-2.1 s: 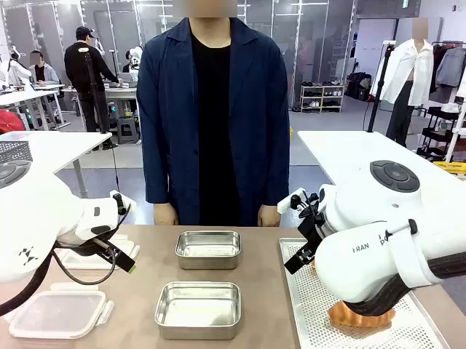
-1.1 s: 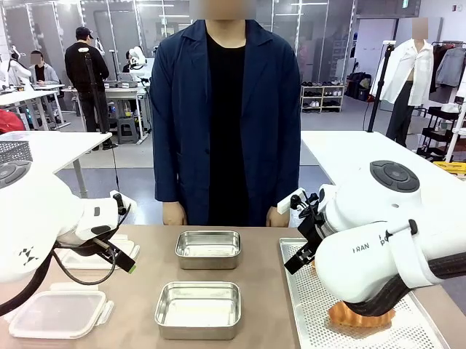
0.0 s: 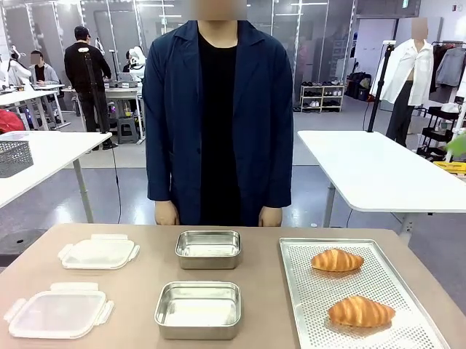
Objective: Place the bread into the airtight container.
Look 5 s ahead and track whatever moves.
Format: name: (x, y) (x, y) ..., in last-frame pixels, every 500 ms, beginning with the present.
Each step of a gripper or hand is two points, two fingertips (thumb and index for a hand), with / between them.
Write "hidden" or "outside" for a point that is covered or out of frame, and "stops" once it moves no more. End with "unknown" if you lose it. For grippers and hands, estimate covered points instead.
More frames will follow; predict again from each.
robot's right gripper: outside/(456, 147) outside outside outside (398, 207)/(417, 242) (379, 247)/(397, 284) (380, 249)/(398, 285) (374, 263)/(392, 298) (367, 280)/(383, 312) (361, 284)/(373, 315) (357, 293)/(369, 323)

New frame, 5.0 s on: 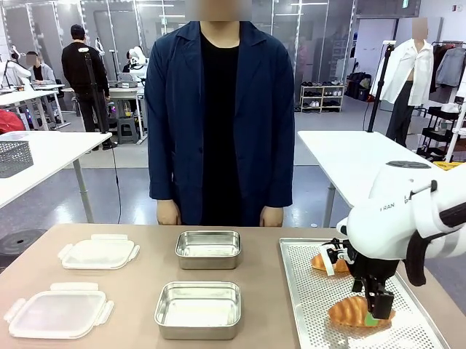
large golden croissant: (361, 312) (360, 308) (359, 303) (358, 299) (319, 268) (268, 276) (218, 285) (197, 290) (197, 294) (197, 309) (197, 312)
hand on the left: (181, 222)/(176, 229) (181, 222)/(177, 229) (182, 222)/(178, 229) (183, 222)/(178, 228) (182, 222)/(178, 228) (181, 221)/(177, 228) (181, 221)/(176, 228) (181, 221)/(176, 228) (181, 221)/(177, 228) (185, 220)/(181, 227) (191, 220)/(187, 226)
hand on the right: (261, 225)/(265, 232) (261, 225)/(265, 232) (261, 225)/(266, 231) (261, 225)/(266, 231) (261, 225)/(265, 231) (261, 225)/(265, 231) (261, 225)/(266, 231) (262, 225)/(266, 231) (263, 225)/(267, 231) (266, 225)/(270, 231) (272, 225)/(277, 232)
robot's right gripper: (357, 293)/(369, 323) (354, 295)/(365, 324) (356, 309)/(359, 318) (354, 299)/(358, 310) (319, 269)/(322, 279) (244, 265)/(244, 275) (204, 281)/(203, 290) (196, 291)/(195, 304) (198, 285)/(195, 307) (200, 280)/(195, 306) (199, 281)/(194, 307)

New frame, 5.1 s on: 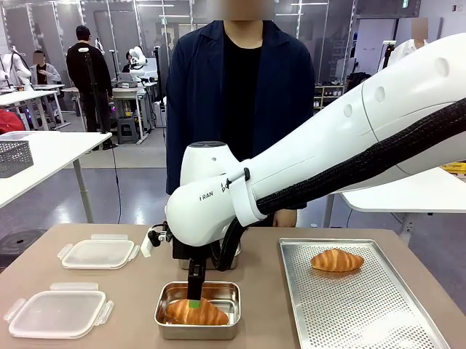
large clear plastic lid: (59, 313) (59, 313) (59, 313) (59, 313) (59, 313) (58, 312) (96, 268) (160, 271) (198, 304) stops
hand on the left: (192, 220)/(188, 226) (198, 220)/(194, 226) (204, 221)/(200, 226) (204, 222)/(198, 226) (146, 222)/(135, 228) (63, 271)/(46, 283) (59, 266)/(55, 277) (118, 270)/(115, 278) (157, 295)/(145, 303) (174, 287)/(168, 311) (202, 274)/(195, 321)
hand on the right: (274, 225)/(278, 233) (279, 225)/(283, 233) (283, 226)/(287, 233) (275, 226)/(279, 233) (188, 213)/(189, 223) (123, 263)/(126, 284) (142, 250)/(136, 274) (207, 261)/(206, 275) (242, 298)/(255, 307) (231, 290)/(231, 311) (209, 273)/(199, 312)
robot's right gripper: (199, 281)/(194, 307) (199, 281)/(194, 307) (208, 264)/(202, 289) (293, 233)/(290, 257) (387, 241)/(394, 270) (407, 240)/(417, 269) (403, 236)/(412, 263) (362, 224)/(368, 246) (432, 221)/(433, 242) outside outside

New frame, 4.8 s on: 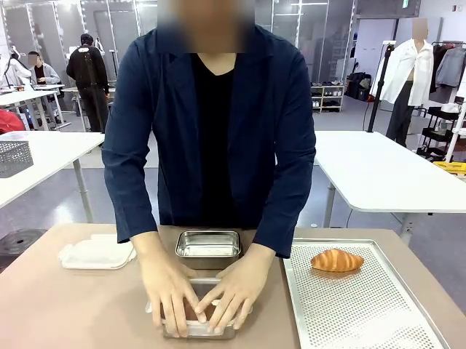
hand on the left: (197, 275)/(203, 321) (192, 290)/(181, 329) (158, 291)/(152, 314) (149, 246)/(144, 258) (177, 224)/(171, 231) (191, 224)/(186, 231) (194, 223)/(188, 230) (193, 222)/(188, 228) (187, 222)/(182, 227) (163, 222)/(158, 228) (177, 222)/(173, 228)
hand on the right: (217, 276)/(197, 311) (214, 290)/(209, 322) (252, 291)/(250, 312) (289, 252)/(294, 276) outside (243, 222)/(248, 229) (249, 223)/(254, 230) (257, 224)/(261, 231) (261, 225)/(265, 232) (250, 224)/(254, 230) (254, 224)/(258, 230)
robot's right gripper: outside outside outside outside outside outside outside (409, 196)/(426, 222) (366, 207)/(380, 231) (344, 224)/(354, 245) (345, 225)/(354, 246)

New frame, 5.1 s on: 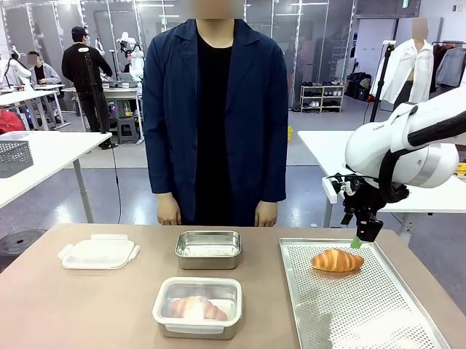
golden croissant: (337, 260) (337, 260) (337, 260) (337, 260) (337, 260) (337, 254) (337, 242) (318, 228) (269, 218) (231, 219) (213, 230)
robot's right gripper: (344, 225)/(354, 246) (340, 229)/(348, 249) (333, 239)/(341, 258) (333, 248)/(340, 267) (333, 256)/(339, 274) (333, 261)/(337, 271) (336, 249)/(338, 257) (314, 230)/(314, 238) (267, 222)/(266, 230) (232, 220)/(231, 227) (210, 235)/(209, 243)

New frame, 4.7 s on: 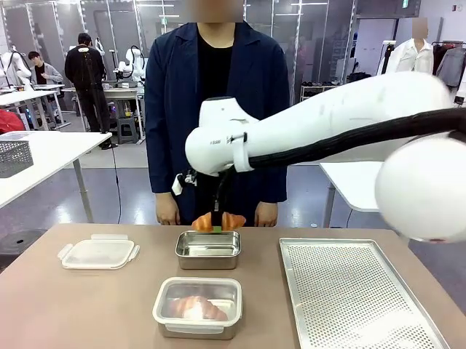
golden croissant: (218, 222) (209, 236) (209, 240) (209, 245) (209, 250) stops
hand on the left: (179, 222)/(175, 228) (178, 222)/(174, 228) (178, 222)/(174, 228) (178, 222)/(174, 228) (178, 222)/(173, 228) (177, 222)/(173, 228) (177, 222)/(173, 228) (173, 222)/(168, 228) (159, 220)/(154, 225) (126, 217)/(125, 222) (82, 235)/(76, 242)
hand on the right: (255, 224)/(259, 230) (254, 224)/(258, 230) (254, 224)/(259, 230) (255, 224)/(259, 230) (255, 224)/(259, 230) (254, 224)/(258, 230) (253, 224)/(258, 230) (248, 225)/(253, 231) (240, 225)/(244, 232) (183, 213)/(182, 222) (142, 228)/(140, 241)
robot's right gripper: (221, 224)/(219, 232) (210, 239)/(208, 246) (209, 233)/(206, 244) (211, 227)/(207, 243) (213, 226)/(208, 242) (212, 227)/(207, 243) (212, 227)/(207, 243) (217, 211)/(211, 226) (247, 163)/(236, 175) (322, 128)/(304, 138) (445, 91)/(409, 102)

